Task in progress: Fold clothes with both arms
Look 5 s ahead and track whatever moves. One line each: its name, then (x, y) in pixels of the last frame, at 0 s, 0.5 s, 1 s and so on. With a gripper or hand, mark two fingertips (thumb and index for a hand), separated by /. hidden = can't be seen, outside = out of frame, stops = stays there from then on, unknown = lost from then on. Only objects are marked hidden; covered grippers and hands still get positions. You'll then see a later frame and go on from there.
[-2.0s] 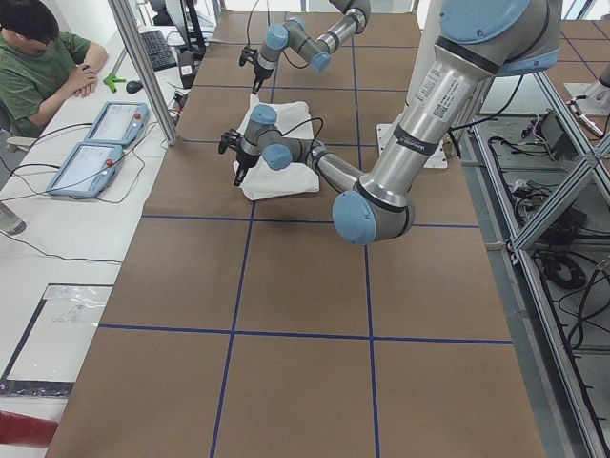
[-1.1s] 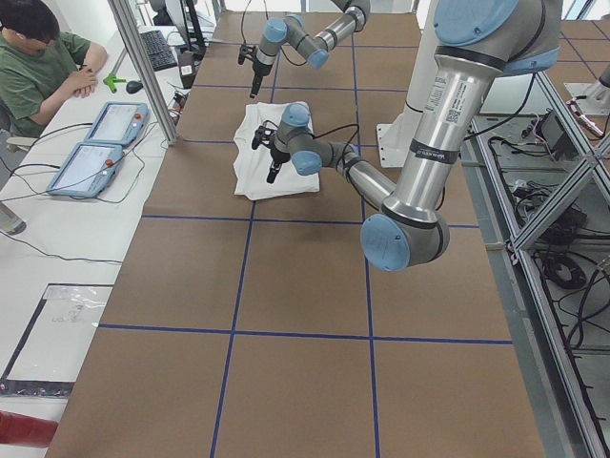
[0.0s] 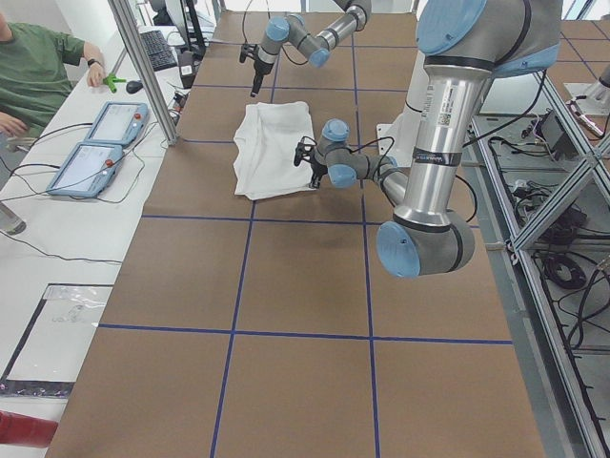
white garment: (275, 151) (271, 159) (267, 168) (259, 174) (249, 178) (239, 182) (239, 182) (239, 182) (239, 182) (241, 180) (249, 171)
hand on the left: (21, 124)/(27, 132) (23, 129)/(28, 137) (25, 135)/(29, 143) stops
hand on the right: (89, 83)/(95, 87) (96, 80)/(104, 84) (103, 77)/(112, 81) (105, 75)/(115, 78) stops
robot's left gripper: (311, 189)/(313, 181) (311, 190)/(311, 189) (264, 212)/(264, 211) (202, 213)/(202, 212) (179, 209)/(184, 203) (184, 209)/(197, 193) stops
robot's right gripper: (253, 97)/(255, 83) (253, 98)/(256, 84) (254, 99)/(257, 86) (255, 100)/(257, 87) (258, 107)/(261, 94) (250, 128)/(255, 117) (246, 148)/(251, 139) (247, 152)/(252, 143) (250, 153)/(253, 145) (251, 149)/(252, 147) (255, 142)/(255, 141)

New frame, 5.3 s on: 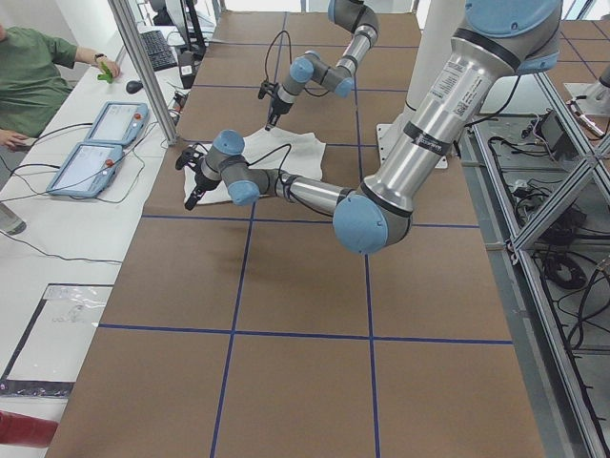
white garment: (254, 165) (261, 158) (268, 151) (274, 146) stops
robot's left gripper: (189, 208)/(201, 191) (189, 208)/(202, 191) (190, 208)/(202, 191) (190, 207)/(202, 191) (190, 207)/(202, 191) (190, 207)/(203, 191) (190, 207)/(203, 190) (190, 206)/(203, 190) (190, 206)/(203, 189) (200, 196)/(212, 178) (250, 172)/(258, 151)
robot's right gripper: (271, 127)/(271, 127) (291, 115)/(291, 115) (283, 118)/(285, 109) (272, 131)/(275, 118) (276, 133)/(277, 123) (280, 134)/(280, 129) (281, 132)/(281, 131) (285, 118)/(285, 118) (286, 116)/(286, 112) (289, 112)/(289, 100) (308, 101)/(309, 92)

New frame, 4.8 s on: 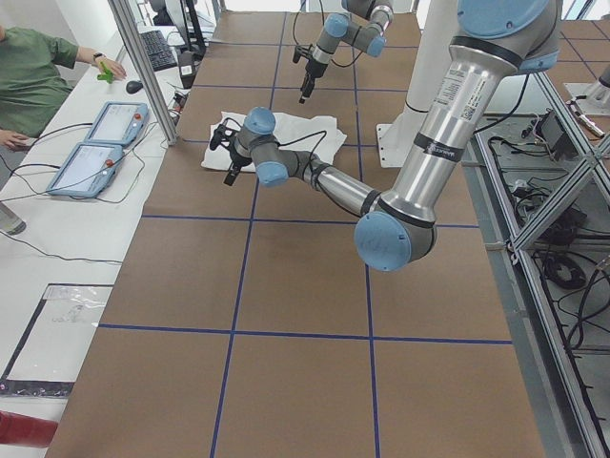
robot's left gripper: (223, 184)/(233, 164) (280, 163)/(284, 143) (310, 167)/(311, 147) (321, 171)/(321, 152) (323, 172)/(323, 156) (325, 174)/(325, 160) (327, 167)/(327, 165) (327, 161)/(327, 159) stops
robot's right gripper: (299, 104)/(300, 93) (313, 98)/(315, 91) (314, 96)/(316, 89) (314, 97)/(316, 89) (314, 97)/(316, 90) (315, 97)/(316, 90) (316, 98)/(317, 91) (323, 107)/(329, 101) (327, 121)/(337, 116) (331, 128)/(340, 123) (333, 131)/(342, 127)

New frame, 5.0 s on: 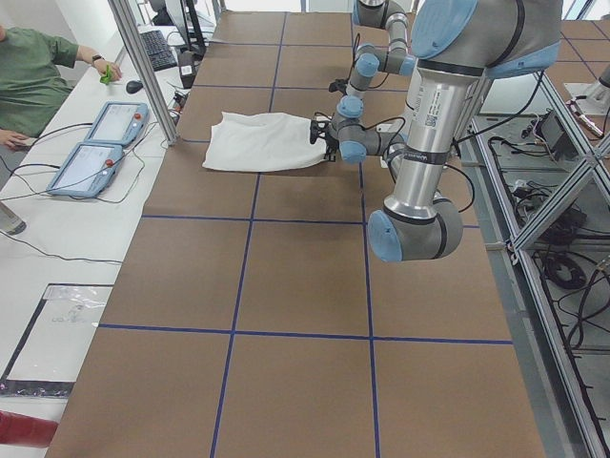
white garment: (273, 142) (273, 142) (273, 142) (273, 142) (274, 142) (283, 143) (292, 144) (293, 147) (287, 150) (280, 154) (276, 156)
robot's left gripper: (326, 159)/(326, 157) (326, 157)/(326, 155) (326, 157)/(326, 156) (326, 157)/(326, 155) (326, 157)/(326, 155) (327, 152)/(327, 151) (340, 128)/(340, 126) (341, 127)/(341, 125) (306, 136)/(306, 135) (273, 146)/(273, 144) (248, 160)/(249, 158)
robot's right gripper: (333, 132)/(342, 127) (332, 134)/(342, 129) (332, 134)/(341, 131) (333, 134)/(341, 130) (336, 132)/(337, 132) (335, 127)/(335, 127) (343, 98)/(343, 98) (342, 91)/(342, 91) (313, 96)/(313, 96) (281, 105)/(282, 105) (270, 118)/(270, 118)

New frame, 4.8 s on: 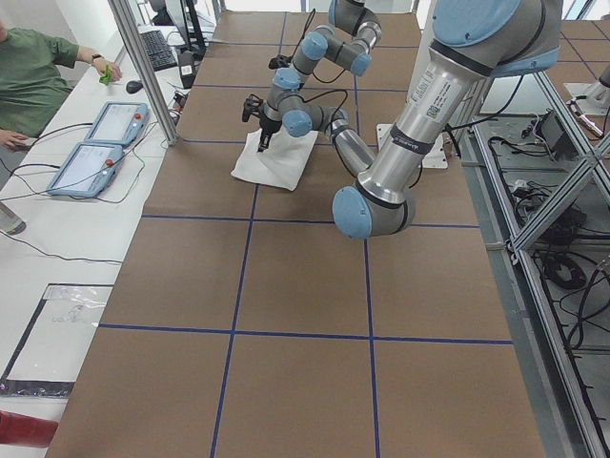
robot's left gripper: (256, 153)/(256, 152) (244, 164)/(245, 162) (229, 172)/(238, 158) (227, 178)/(238, 162) (227, 179)/(238, 163) (227, 179)/(238, 163) (227, 179)/(238, 163) (227, 179)/(238, 163) (227, 179)/(238, 163) (227, 179)/(239, 162) (232, 174)/(242, 157)
robot's right gripper: (273, 114)/(273, 114) (266, 118)/(266, 118) (259, 118)/(269, 111) (269, 129)/(282, 120) (287, 139)/(299, 130) (295, 143)/(307, 133) (296, 143)/(308, 134) (301, 138)/(304, 137) (309, 124)/(310, 124) (307, 120)/(308, 119) (297, 112)/(302, 107)

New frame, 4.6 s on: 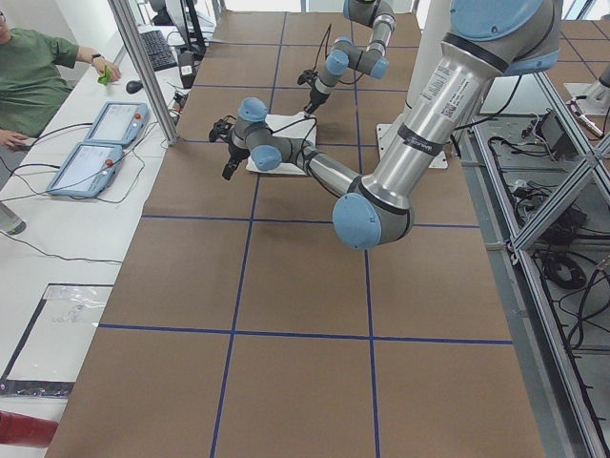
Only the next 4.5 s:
robot's left gripper: (227, 178)/(239, 162) (238, 172)/(247, 155) (264, 172)/(273, 155) (271, 178)/(279, 163) (248, 180)/(254, 165) (218, 183)/(224, 168) (219, 173)/(226, 157) (227, 171)/(241, 156) (227, 230)/(247, 210) (249, 295)/(262, 266)
robot's right gripper: (306, 118)/(307, 118) (292, 107)/(298, 99) (278, 91)/(284, 80) (276, 88)/(283, 78) (277, 88)/(283, 77) (277, 88)/(283, 77) (277, 85)/(282, 74) (274, 61)/(275, 50) (283, 23)/(280, 13) (308, 11)/(307, 2)

